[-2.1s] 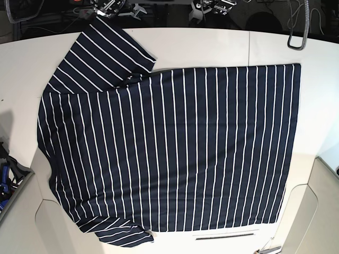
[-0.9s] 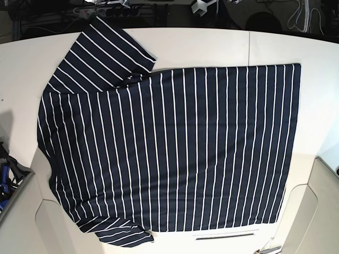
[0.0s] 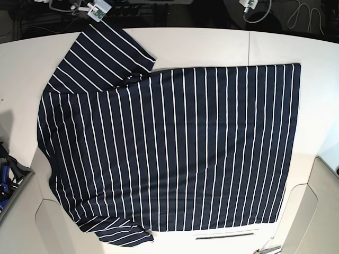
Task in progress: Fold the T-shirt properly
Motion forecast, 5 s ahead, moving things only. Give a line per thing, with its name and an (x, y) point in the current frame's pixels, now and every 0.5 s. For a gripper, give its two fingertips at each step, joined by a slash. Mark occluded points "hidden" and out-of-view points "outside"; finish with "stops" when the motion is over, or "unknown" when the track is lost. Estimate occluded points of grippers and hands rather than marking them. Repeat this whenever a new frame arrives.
navy T-shirt with white stripes: (162, 143) (162, 143) (162, 143) (162, 143) (162, 143) (162, 143) (162, 143) (161, 144) (161, 144) (162, 147) (164, 158)
robot's left gripper: outside (264, 21)/(252, 17) (293, 44)/(277, 38) (310, 71)/(291, 66) (312, 76)/(296, 77) (307, 75)/(292, 76) (298, 75)/(283, 75) (293, 73)/(281, 72) (287, 72)/(286, 72) (300, 87)/(299, 87) (310, 107)/(309, 106)
robot's right gripper: outside (90, 42)/(76, 51) (55, 56)/(40, 60) (61, 52)/(49, 54) (76, 53)/(64, 53) (97, 53)/(85, 55) (98, 53)/(86, 55) (98, 55)/(86, 56) (92, 53)/(92, 53) (70, 71)/(69, 71) (64, 105)/(64, 105)

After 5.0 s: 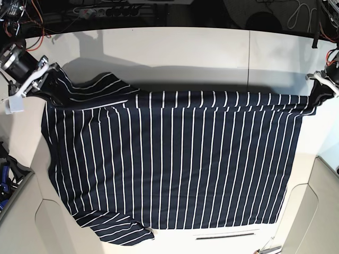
navy T-shirt with white stripes: (164, 158) (165, 168) (165, 172) (165, 173) (165, 173) (165, 173) (165, 173) (165, 173) (165, 173) (162, 171) (159, 162)
robot's left gripper: (310, 105)/(309, 105) (301, 128)/(300, 127) (295, 153)/(293, 153) (295, 152)/(293, 152) (302, 152)/(294, 153) (310, 151)/(298, 155) (308, 132)/(294, 135) (301, 129)/(287, 134) (294, 136)/(280, 139) (277, 137)/(276, 137) (279, 125)/(278, 125)
robot's right gripper: (63, 103)/(63, 103) (65, 136)/(65, 136) (73, 167)/(73, 167) (83, 170)/(83, 170) (81, 161)/(69, 159) (41, 143)/(33, 136) (42, 128)/(34, 121) (72, 135)/(63, 129) (74, 133)/(69, 130) (69, 129)/(68, 129) (54, 131)/(54, 130)

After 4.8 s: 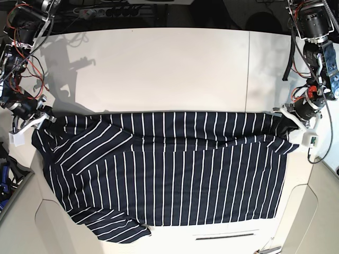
navy T-shirt with white stripes: (158, 169) (159, 151) (158, 136) (158, 125) (160, 116) (160, 113) stops
robot's left gripper: (277, 136)/(276, 136) (292, 115)/(290, 114) (288, 93)/(286, 93) (292, 86)/(291, 86) (298, 77)/(297, 76) (297, 75)/(295, 74) (313, 79)/(304, 78) outside/(328, 98) (324, 129)/(310, 129) (301, 152)/(289, 154) (294, 155)/(282, 158)
robot's right gripper: (59, 134)/(58, 133) (56, 113)/(55, 112) (47, 94)/(47, 94) (48, 77)/(48, 77) (49, 68)/(48, 68) (48, 64)/(48, 64) (35, 75)/(25, 73) (3, 134)/outside (32, 164)/(22, 158) (41, 151)/(32, 145) (44, 153)/(33, 144)

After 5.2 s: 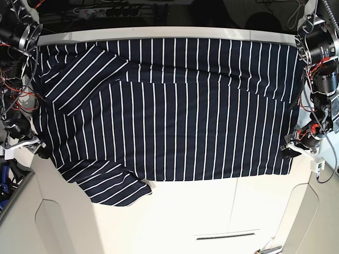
navy T-shirt with white stripes: (160, 112) (160, 112) (160, 112) (160, 112) (160, 102) (158, 93) (158, 92) (158, 92) (158, 92) (161, 94) (162, 93)
robot's left gripper: (292, 155)/(280, 158) (290, 155)/(278, 158) (288, 156)/(280, 158) (285, 158)/(284, 158) (295, 154)/(294, 154) (302, 131)/(301, 131) (298, 126)/(297, 126) (295, 125)/(294, 125) (295, 125)/(294, 125) (295, 125)/(294, 125) (313, 132)/(312, 131)
robot's right gripper: (48, 154)/(36, 146) (66, 157)/(53, 149) (66, 150)/(62, 148) (67, 146)/(66, 146) (52, 140)/(51, 140) (44, 126)/(43, 126) (36, 133)/(26, 130) (32, 160)/(22, 155) (81, 156)/(70, 152) (90, 150)/(89, 150) (57, 167)/(56, 167)

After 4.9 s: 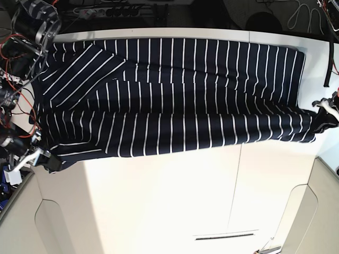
navy T-shirt with white stripes: (163, 95) (160, 81) (160, 75) stops
robot's left gripper: (310, 134)/(309, 134) (311, 115)/(310, 114) (309, 92)/(308, 91) (309, 91)/(303, 88) (319, 93)/(311, 91) (328, 94)/(315, 92) (320, 81)/(307, 82) (312, 75)/(299, 75) (312, 76)/(299, 76) (296, 76)/(283, 75) (286, 77)/(285, 77)
robot's right gripper: (61, 168)/(60, 168) (49, 132)/(48, 132) (59, 89)/(59, 89) (70, 75)/(64, 75) (46, 86)/(37, 85) (42, 109)/(42, 109) (61, 88)/(61, 88) stops

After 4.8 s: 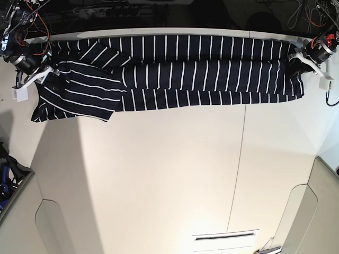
navy T-shirt with white stripes: (159, 74) (160, 77) (163, 86) (171, 98) (177, 105) (158, 96) (152, 94) stops
robot's left gripper: (286, 75)/(284, 75) (287, 87)/(286, 87) (294, 108)/(292, 108) (300, 139)/(298, 139) (304, 158)/(302, 157) (234, 134)/(232, 133) (199, 123)/(196, 120) (192, 111)/(181, 99) (190, 112)/(179, 100) stops
robot's right gripper: (62, 90)/(62, 89) (66, 89)/(66, 89) (51, 99)/(51, 99) (45, 101)/(45, 101) (45, 101)/(45, 101) (47, 101)/(42, 99) (50, 100)/(39, 96) (66, 85)/(55, 82) (79, 75)/(69, 71) (79, 78)/(70, 74) (81, 77)/(71, 73)

